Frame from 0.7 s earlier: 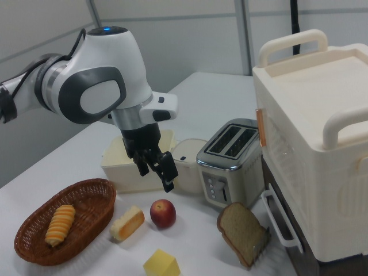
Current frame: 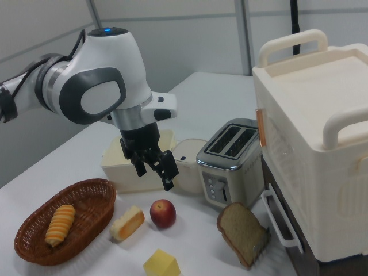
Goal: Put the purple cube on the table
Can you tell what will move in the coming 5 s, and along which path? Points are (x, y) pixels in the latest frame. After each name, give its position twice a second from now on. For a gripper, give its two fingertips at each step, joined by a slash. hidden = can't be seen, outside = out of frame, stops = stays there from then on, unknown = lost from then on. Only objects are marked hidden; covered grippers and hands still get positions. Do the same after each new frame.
purple cube: hidden hidden hidden hidden hidden hidden hidden hidden hidden (200, 230) (210, 251)
gripper: (169, 188)/(144, 175) (181, 240)/(162, 213) outside/(227, 275) outside outside outside outside outside (207, 244)/(201, 229) (197, 237)/(189, 224) (196, 237)/(182, 218)

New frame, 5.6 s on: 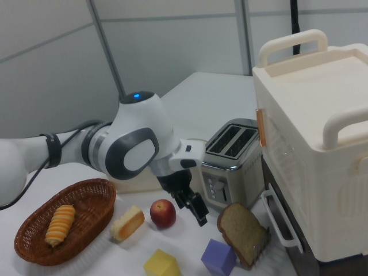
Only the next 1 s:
gripper: (204, 223)/(185, 207) (193, 203)/(174, 188) (166, 181)/(147, 166)

